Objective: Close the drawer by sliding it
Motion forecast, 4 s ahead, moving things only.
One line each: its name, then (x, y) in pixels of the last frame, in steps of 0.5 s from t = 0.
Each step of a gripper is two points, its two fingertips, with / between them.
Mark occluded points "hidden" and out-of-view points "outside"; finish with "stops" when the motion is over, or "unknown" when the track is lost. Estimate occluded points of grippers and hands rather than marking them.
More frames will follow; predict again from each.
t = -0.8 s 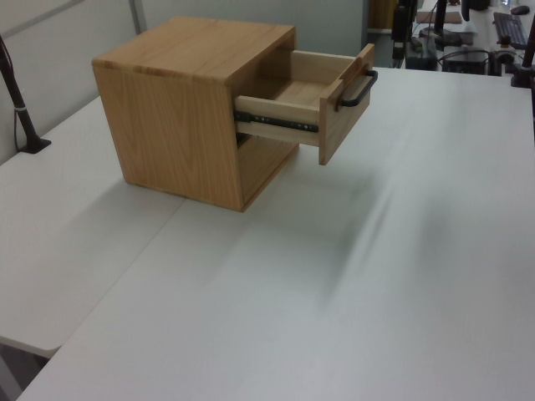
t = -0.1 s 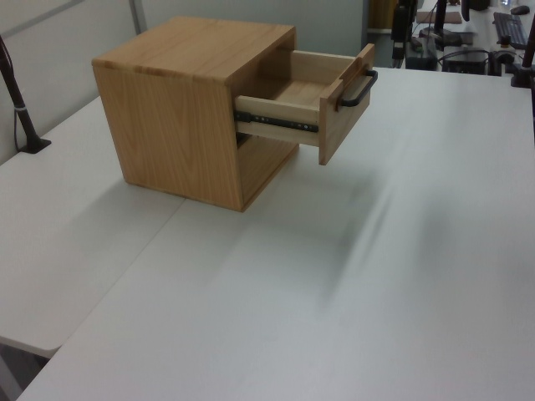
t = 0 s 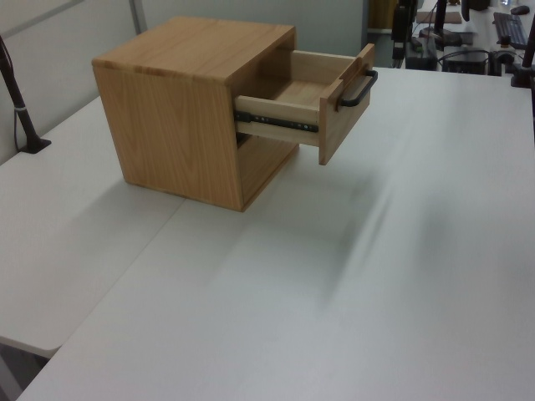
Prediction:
wooden drawer with black handle: (311, 99) (311, 99) (311, 99) (290, 96) (259, 90) (246, 87) stops
gripper: (406, 42)/(398, 58) (402, 50)/(406, 67) (391, 85)/(391, 92) (350, 99)/(350, 99) (302, 86)/(301, 87) (299, 77)/(298, 77) (375, 54)/(366, 62) (426, 48)/(405, 64) (407, 50)/(395, 65)

